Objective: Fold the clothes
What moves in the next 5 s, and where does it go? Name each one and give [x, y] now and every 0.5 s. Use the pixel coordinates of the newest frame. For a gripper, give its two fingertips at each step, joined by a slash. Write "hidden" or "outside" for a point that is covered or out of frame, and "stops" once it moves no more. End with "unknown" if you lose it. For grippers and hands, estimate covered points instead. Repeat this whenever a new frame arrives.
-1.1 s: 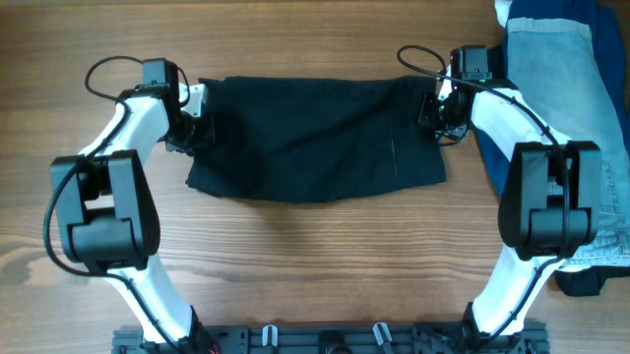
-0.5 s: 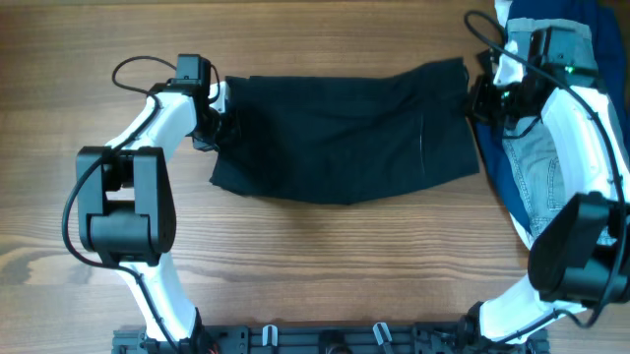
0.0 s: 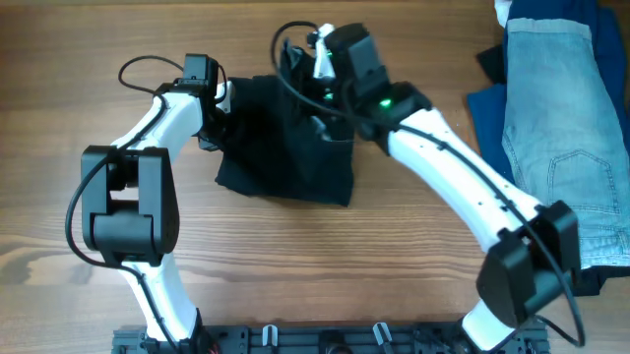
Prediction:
black shorts: [286, 137] [286, 138] [286, 138] [287, 139] [197, 98] [124, 63] [120, 54] stops
robot's left gripper: [244, 139]/[244, 139] [209, 154]/[249, 140] [172, 144]/[213, 127] [227, 171]/[265, 176] [234, 121]/[235, 120] [149, 96]/[148, 94] [167, 82]/[157, 47] [123, 86]/[153, 54] [133, 120]/[169, 89] [148, 163]/[204, 163] [145, 181]/[195, 176]
robot's right gripper: [285, 91]/[285, 91] [274, 95]/[274, 95] [262, 97]/[298, 99] [445, 64]/[481, 89] [447, 68]/[484, 92] [447, 74]/[483, 99] [446, 73]/[483, 97] [408, 71]/[449, 63] [414, 67]/[457, 55] stops

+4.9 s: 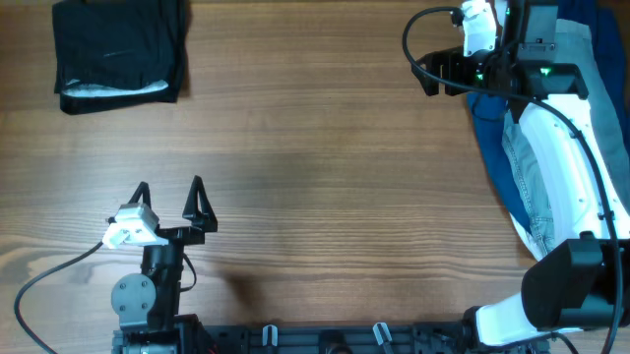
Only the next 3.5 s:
robot's right gripper: [414, 67]/[458, 55] [414, 67]/[458, 55] [414, 67]/[458, 55] [384, 68]/[430, 44] [402, 108]/[465, 61] [400, 206]/[448, 176] [420, 197]/[472, 173] [420, 197]/[472, 173]

